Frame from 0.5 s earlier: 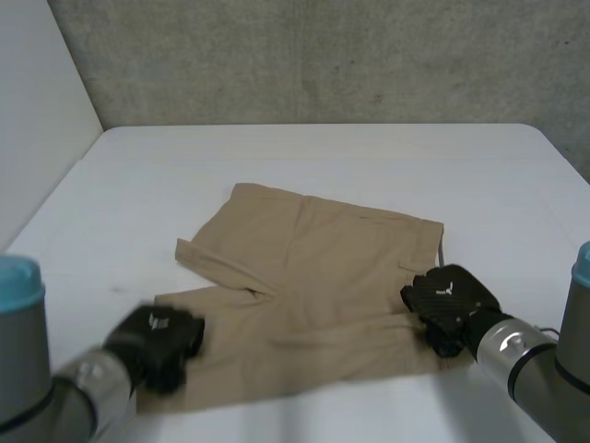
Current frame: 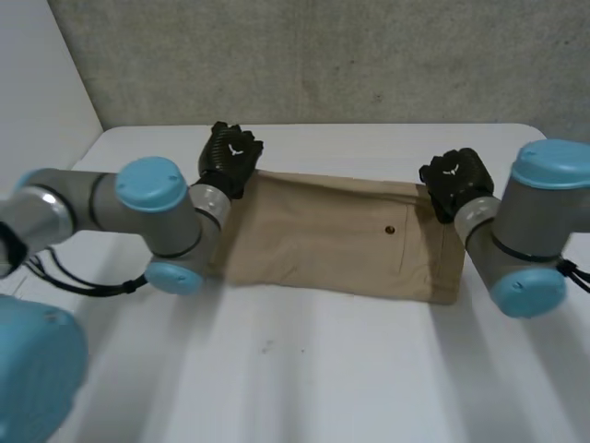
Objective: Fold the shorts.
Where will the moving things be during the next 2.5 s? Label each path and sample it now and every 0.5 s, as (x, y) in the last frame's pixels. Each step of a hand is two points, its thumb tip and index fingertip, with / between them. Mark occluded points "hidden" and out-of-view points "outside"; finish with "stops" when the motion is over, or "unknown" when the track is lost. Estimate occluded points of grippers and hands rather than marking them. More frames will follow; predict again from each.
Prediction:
khaki shorts: (334, 236) (327, 237) (328, 237) (363, 246) (332, 246) (334, 253)
left robot hand: (249, 174)/(260, 150) (230, 207)/(252, 123) (223, 277)/(238, 191) (220, 272)/(235, 185) (238, 246)/(254, 160) (324, 243)/(349, 165)
right robot hand: (433, 195)/(424, 178) (450, 220)/(431, 143) (431, 285)/(425, 263) (454, 248)/(438, 225) (301, 274)/(276, 238) (389, 239)/(371, 167)

